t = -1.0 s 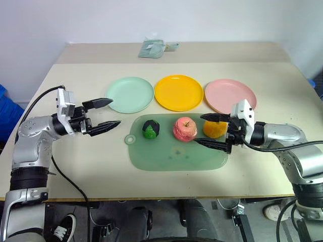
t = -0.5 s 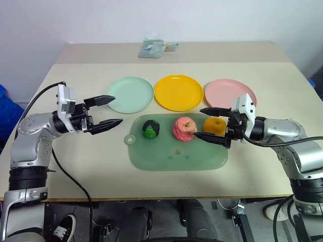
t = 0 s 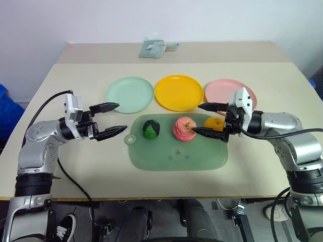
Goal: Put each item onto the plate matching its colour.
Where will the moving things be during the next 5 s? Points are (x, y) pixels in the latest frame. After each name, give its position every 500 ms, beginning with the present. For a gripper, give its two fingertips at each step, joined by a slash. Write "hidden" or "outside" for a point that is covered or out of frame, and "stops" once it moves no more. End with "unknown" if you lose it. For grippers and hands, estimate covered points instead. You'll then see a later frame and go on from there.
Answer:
green and black toy fruit: (151, 129) (151, 129) (151, 129) (151, 127) (136, 107) (126, 95) stops
yellow-orange fruit: (215, 128) (215, 128) (215, 128) (215, 128) (215, 128) (214, 128) (214, 128) (213, 128) (195, 90) (187, 84) (189, 84)
left gripper: (120, 105)/(128, 127) (143, 115)/(148, 139) (151, 118)/(156, 140) (153, 119)/(159, 133) (136, 99)/(146, 106) (126, 90)/(141, 94) (135, 102)/(145, 115) (144, 114)/(148, 136) (138, 105)/(147, 123) (137, 106)/(146, 125) (137, 110)/(144, 130)
right gripper: (198, 106)/(191, 129) (197, 107)/(189, 131) (199, 107)/(191, 130) (200, 109)/(192, 132) (195, 97)/(184, 119) (195, 95)/(182, 116) (205, 108)/(194, 126) (215, 120)/(205, 137) (197, 86)/(186, 97) (189, 89)/(178, 100) (189, 103)/(178, 117)

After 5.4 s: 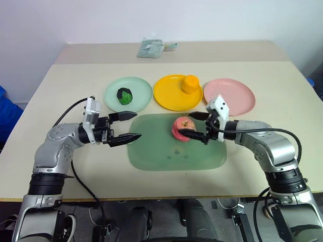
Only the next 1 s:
pink apple: (185, 129) (210, 110) (236, 94)
left gripper: (137, 114)/(142, 135) (140, 115)/(144, 137) (145, 115)/(149, 139)
right gripper: (188, 114)/(178, 131) (213, 101)/(201, 112) (239, 90)/(226, 95)

